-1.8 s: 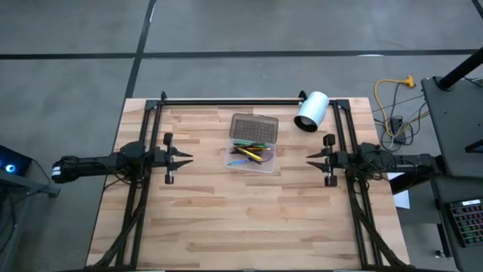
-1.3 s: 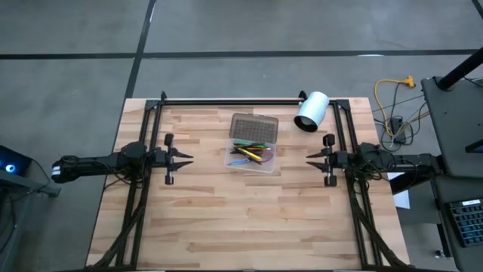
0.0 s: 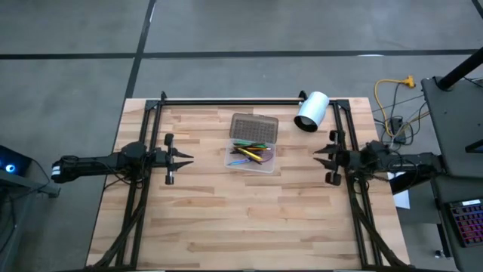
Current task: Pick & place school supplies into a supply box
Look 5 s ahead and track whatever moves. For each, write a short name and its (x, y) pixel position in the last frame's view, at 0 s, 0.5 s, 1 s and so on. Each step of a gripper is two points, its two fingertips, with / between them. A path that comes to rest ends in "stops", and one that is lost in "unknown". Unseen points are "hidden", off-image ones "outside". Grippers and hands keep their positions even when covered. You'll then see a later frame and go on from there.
robot's right gripper: (313, 158)/(313, 154) (306, 150)/(307, 146) (291, 128)/(293, 124) (279, 126)/(281, 122) (271, 123)/(273, 119) (271, 122)/(272, 119) (275, 114)/(277, 111) (270, 117)/(272, 114) (262, 117)/(263, 114) (263, 120)/(265, 114) (265, 121)/(266, 114)

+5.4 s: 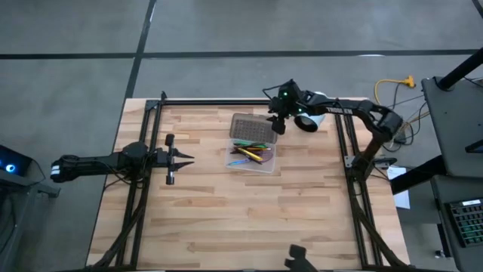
robot's right gripper: (266, 119)/(267, 113) (265, 121)/(267, 116) (264, 120)/(265, 116) (265, 119)/(265, 117) (266, 119)/(266, 119) (266, 119)/(266, 119) (265, 121)/(265, 121) (264, 122)/(264, 122) (262, 123)/(262, 123) stops

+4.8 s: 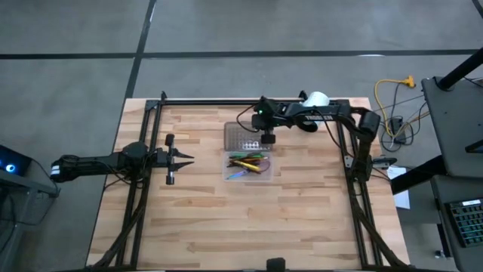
clear plastic supply box with gray lid: (248, 152) (247, 151) (244, 155) (241, 157) (240, 158) (239, 162) (239, 167) (239, 170) (241, 171) (242, 174) (243, 177)
robot's right gripper: (259, 124)/(259, 124) (258, 123)/(258, 123) (254, 126)/(254, 125) (252, 128)/(252, 127) (252, 128)/(252, 128) (251, 132)/(251, 132) (249, 138)/(249, 138) (251, 142)/(251, 142) (253, 143)/(253, 143) (252, 152)/(252, 151) (253, 154)/(253, 154)

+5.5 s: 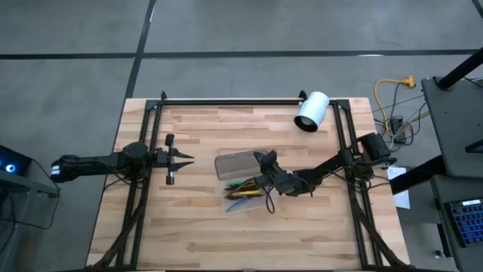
clear plastic supply box with gray lid: (244, 181) (244, 185) (245, 189) (246, 192) (247, 189) (247, 186) (248, 186) (248, 191) (249, 188) (250, 183) (253, 181)
robot's right gripper: (254, 153)/(254, 153) (255, 153)/(255, 153) (255, 162)/(255, 161) (256, 168)/(256, 168) (255, 164)/(255, 164) (255, 160)/(255, 160) (259, 168)/(259, 168) (259, 172)/(259, 172) (258, 170)/(258, 170) (261, 161)/(261, 161) (265, 160)/(265, 160)

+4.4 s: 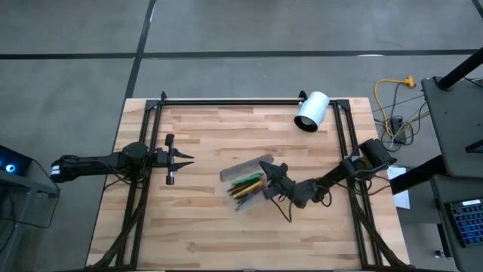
robot's right gripper: (259, 162)/(259, 162) (264, 160)/(264, 160) (265, 163)/(265, 163) (265, 172)/(265, 172) (266, 172)/(266, 172) (265, 175)/(265, 174) (264, 178)/(265, 177) (264, 180)/(264, 178) (263, 186)/(264, 184) (261, 203)/(262, 198) (256, 194)/(255, 185)

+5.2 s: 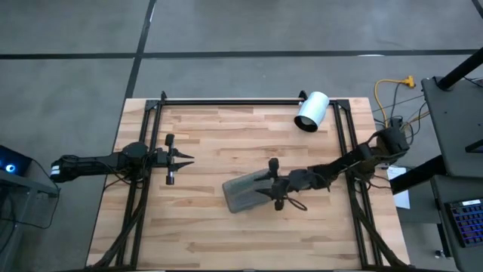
robot's right gripper: (255, 190)/(253, 181) (251, 193)/(249, 185) (251, 195)/(250, 186) (254, 197)/(252, 189) (251, 195)/(249, 187) (247, 193)/(243, 185) (248, 171)/(248, 163) (261, 162)/(260, 154) (278, 156)/(278, 148) (294, 151)/(295, 142) (307, 146)/(308, 138)

